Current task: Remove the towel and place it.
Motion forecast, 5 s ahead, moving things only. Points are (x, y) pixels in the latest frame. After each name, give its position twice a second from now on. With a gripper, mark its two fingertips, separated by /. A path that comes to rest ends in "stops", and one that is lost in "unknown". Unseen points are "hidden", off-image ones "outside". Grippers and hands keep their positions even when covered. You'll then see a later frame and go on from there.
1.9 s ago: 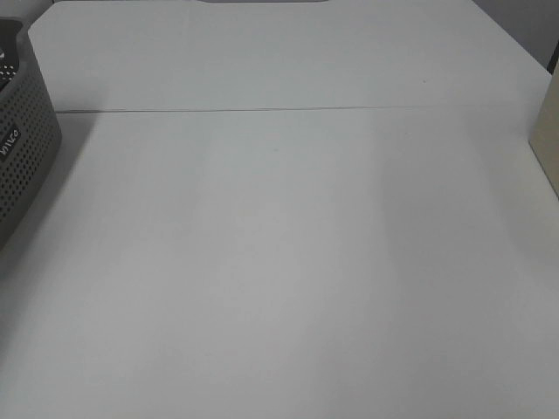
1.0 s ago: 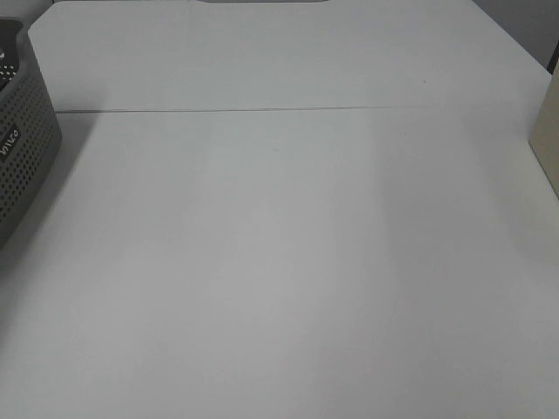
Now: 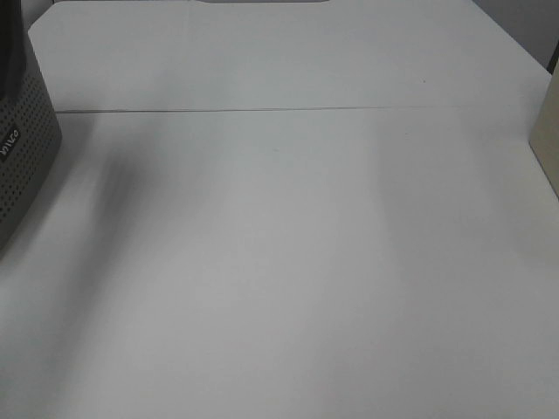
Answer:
dark navy towel: (7, 45) (114, 67) (173, 85) (200, 86) (223, 86) (251, 100) (305, 162) (339, 146) (352, 113) (370, 89) (299, 70)
right gripper: outside outside (451, 113)/(411, 150) (372, 79)/(344, 113) (344, 96)/(330, 117) (334, 120)/(332, 133) (335, 120)/(337, 141) (393, 82)/(397, 95) outside outside outside

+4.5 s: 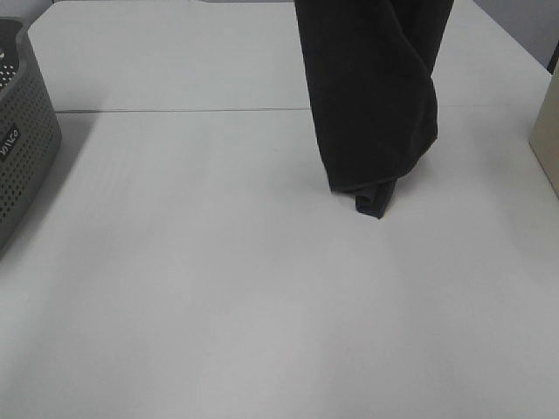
dark navy towel: (371, 87) (297, 70) (266, 79) (290, 74) (310, 69) (310, 66) (310, 62) (307, 59) (294, 63) (304, 92) (320, 152)

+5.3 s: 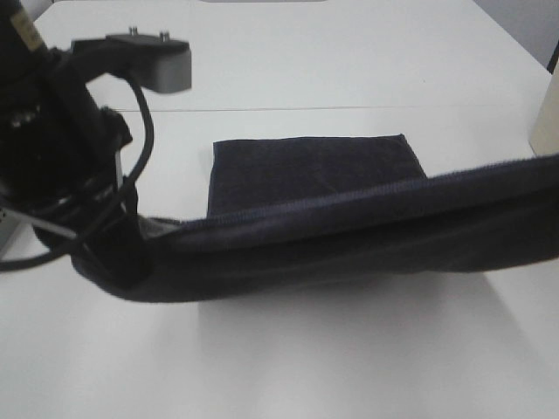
dark navy towel: (336, 223) (337, 289) (341, 296) (340, 301) stops
left gripper: (128, 288)/(140, 283) outside outside outside outside outside (301, 351)/(314, 340) (211, 229)/(246, 226) (139, 139)/(190, 138) (164, 152)/(210, 143) (194, 161)/(235, 147)
right gripper: outside outside outside outside outside outside (482, 343)/(547, 346) (468, 214)/(524, 227) (440, 108)/(483, 126) (418, 114)/(453, 130) (411, 131)/(443, 147)

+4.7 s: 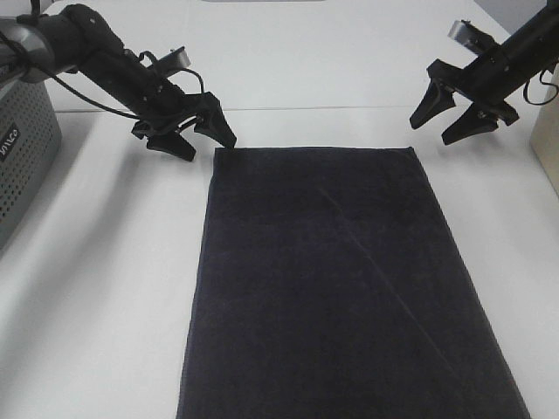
dark navy towel: (336, 299) (336, 299) (336, 299) (336, 299) (336, 299) (326, 288) (322, 271) (322, 266) (322, 270) (321, 274) (321, 277)
left gripper: (190, 160)/(232, 147) (197, 162)/(238, 147) (204, 164)/(244, 147) (234, 167)/(275, 157) (250, 162)/(264, 158) (247, 124)/(253, 122) (251, 88)/(257, 83) (255, 86)/(261, 81) (256, 105)/(262, 99) (256, 112)/(262, 105) (255, 105)/(261, 97)
right gripper: (413, 127)/(445, 143) (409, 135)/(440, 151) (405, 144)/(435, 159) (368, 151)/(400, 158) (370, 158)/(382, 160) (376, 130)/(381, 131) (373, 88)/(378, 91) (368, 79)/(374, 83) (365, 93)/(371, 97) (364, 93)/(369, 101) (365, 80)/(369, 94)

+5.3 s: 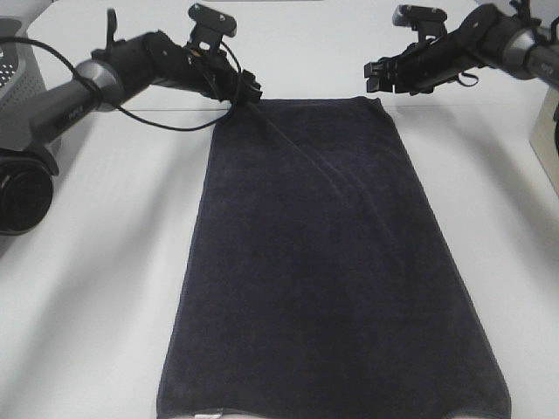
left gripper: (254, 100)/(260, 93) (242, 107)/(249, 99) (232, 115)/(239, 107) (236, 131)/(243, 123) (228, 131)/(236, 122) (220, 124)/(230, 113) (218, 91)/(232, 77) (134, 34)/(178, 38) outside outside outside
right gripper: (366, 72)/(369, 89) (379, 68)/(397, 78) (390, 65)/(422, 69) (390, 65)/(422, 69) (390, 65)/(422, 69) (390, 63)/(423, 67) (390, 54)/(428, 59) (429, 9)/(476, 15) outside outside outside

